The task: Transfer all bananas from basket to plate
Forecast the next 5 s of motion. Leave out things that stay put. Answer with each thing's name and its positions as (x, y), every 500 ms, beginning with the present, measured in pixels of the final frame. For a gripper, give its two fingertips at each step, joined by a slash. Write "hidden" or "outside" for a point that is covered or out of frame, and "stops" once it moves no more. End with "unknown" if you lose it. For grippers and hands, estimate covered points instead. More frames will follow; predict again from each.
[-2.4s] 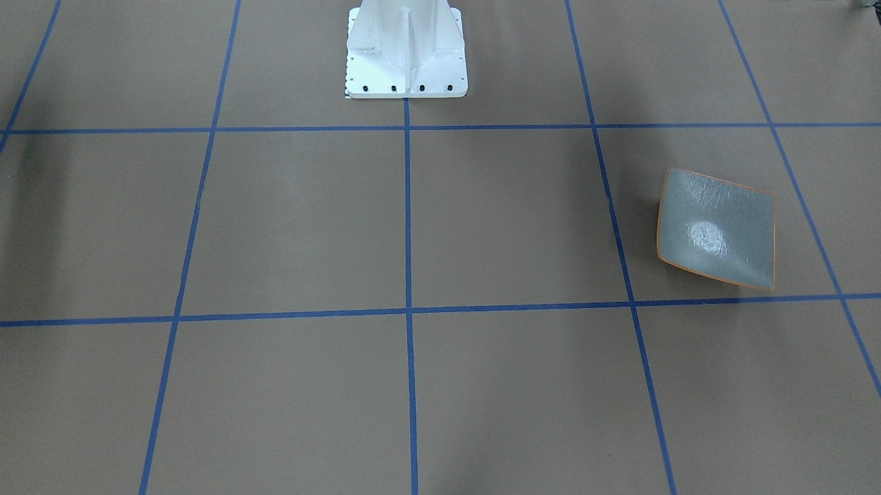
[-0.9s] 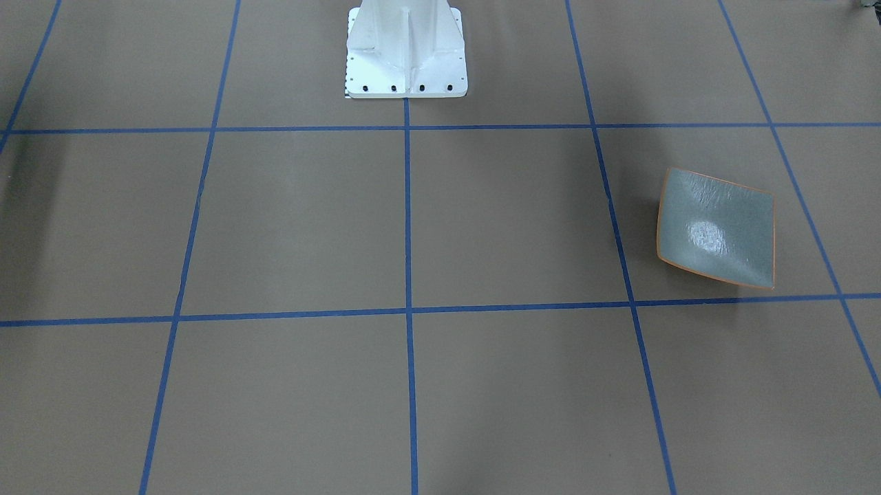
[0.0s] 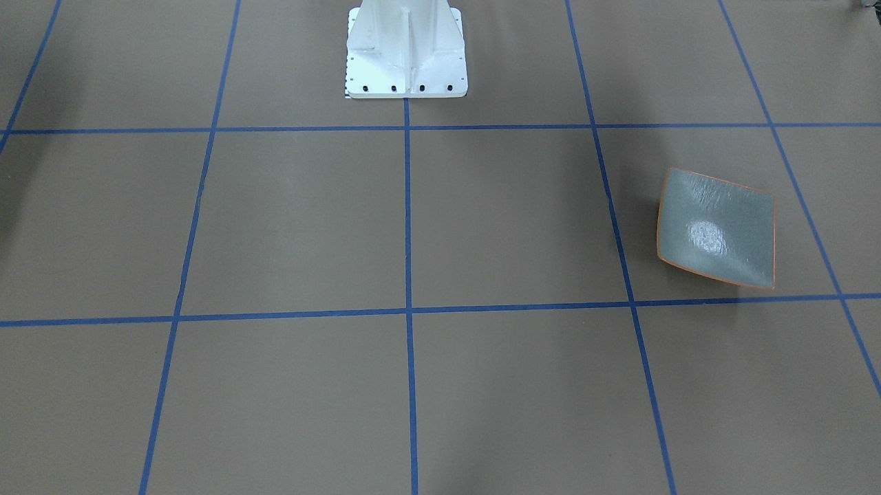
yellow banana: hidden hidden hidden hidden hidden hidden hidden hidden hidden (136, 206) (278, 175)
robot's left gripper: outside outside outside outside outside outside outside outside outside outside (839, 177)/(778, 140)
robot's right gripper: outside outside outside outside outside outside outside outside outside (137, 267)/(115, 262) (263, 223)/(242, 221)

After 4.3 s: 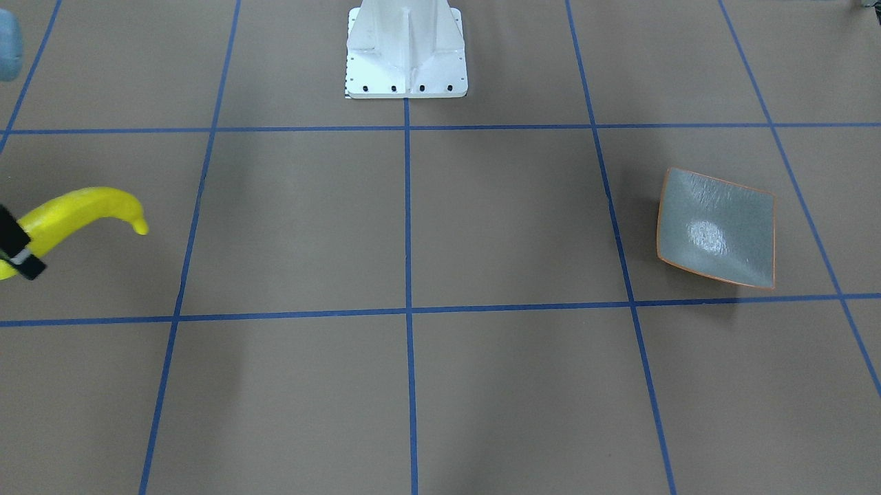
yellow banana: (69, 220) (214, 189) (307, 159) (362, 129) (417, 99) (438, 89) (445, 85) (452, 79) (456, 75) (463, 80) (471, 88)
robot's left gripper: outside outside/(832, 147) (775, 172)/(719, 129) (649, 160)/(602, 109) (553, 133)/(516, 78) (506, 107)/(477, 48) (487, 96)/(462, 36) (478, 91)/(453, 31) (469, 84)/(446, 27) (450, 69)/(439, 40) (450, 70)/(440, 45)
robot's right gripper: (33, 271)/(12, 266) (217, 245)/(195, 241) (318, 198)/(295, 198) (397, 151)/(373, 159) (438, 124)/(415, 135) (454, 116)/(431, 129) (464, 110)/(441, 123) (471, 103)/(449, 117) (473, 100)/(451, 114) (474, 99)/(451, 114) (480, 88)/(440, 116)

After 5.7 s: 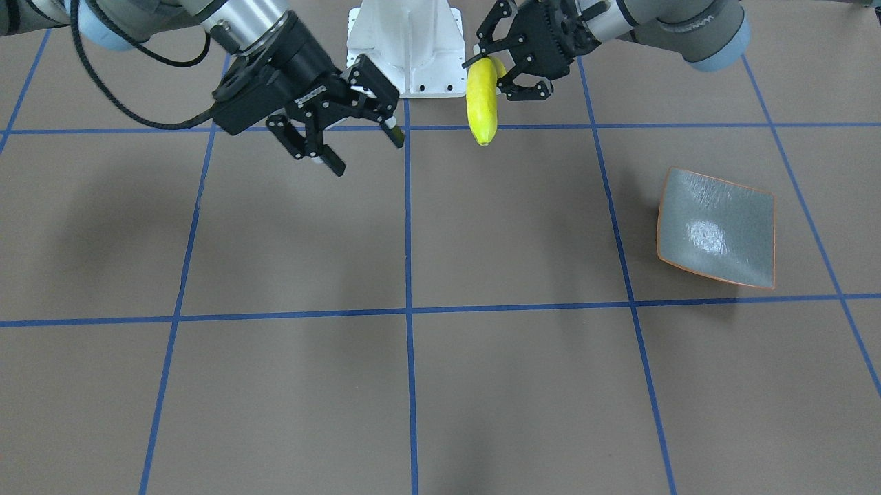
yellow banana: (482, 99) (565, 127) (648, 156) (669, 189) (689, 222) (702, 237) stops
robot's left gripper: (482, 93)/(471, 70) (566, 126)/(551, 108) (647, 152)/(631, 140) (683, 191)/(666, 182) (707, 216)/(688, 208) (728, 229)/(688, 211) (751, 230)/(706, 206) stops
robot's right gripper: (399, 149)/(344, 174) (272, 222)/(210, 231) (120, 246)/(51, 255) outside outside outside outside outside outside outside outside

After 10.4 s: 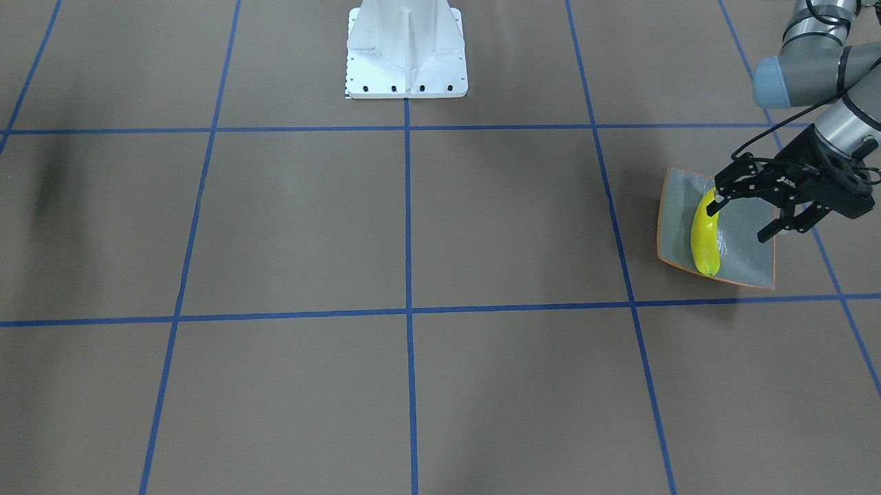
yellow banana: hidden (106, 285) (226, 257) (356, 221) (430, 165) (473, 131) (479, 124) (481, 118) (482, 117) (484, 118) (496, 129)
robot's left gripper: (757, 238)/(710, 214) (738, 248)/(689, 220) (677, 238)/(629, 210) (589, 191)/(544, 160) (548, 167)/(509, 135) (515, 145)/(479, 108) (490, 137)/(456, 98) (474, 131)/(453, 107) (472, 133)/(453, 111) (475, 135)/(459, 117) (489, 149)/(474, 132)
robot's right gripper: outside (97, 249)/(68, 268) (252, 237)/(226, 254) (363, 193)/(339, 209) (452, 136)/(430, 155) (476, 112)/(456, 132) (480, 107)/(460, 127) (482, 103)/(462, 124) (486, 94)/(462, 119) (485, 80)/(437, 129) (422, 124)/(369, 171)

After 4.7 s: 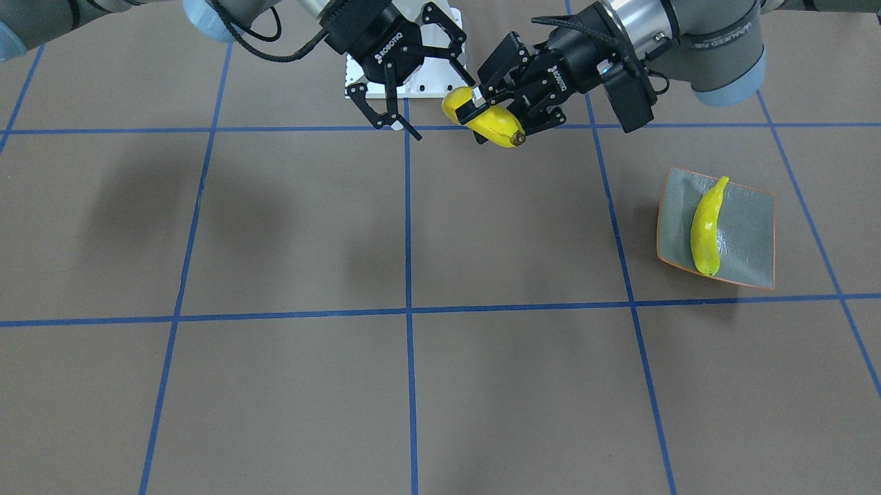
yellow banana: (485, 118) (503, 136) (586, 156) (680, 175) (711, 181) (729, 192) (735, 242) (728, 238) stops
robot's left gripper: (478, 138)/(462, 119) (510, 161)/(495, 146) (598, 181)/(585, 171) (683, 193)/(668, 186) (720, 195)/(703, 191) (726, 199)/(709, 198) (739, 218)/(712, 217) (751, 217)/(708, 214) (741, 213)/(697, 207) stops
robot's right gripper: (471, 91)/(422, 140) (375, 149)/(318, 193) (244, 211)/(175, 245) (109, 237)/(28, 269) (52, 240)/outside (49, 242)/outside (49, 247)/outside (41, 247)/outside outside outside outside

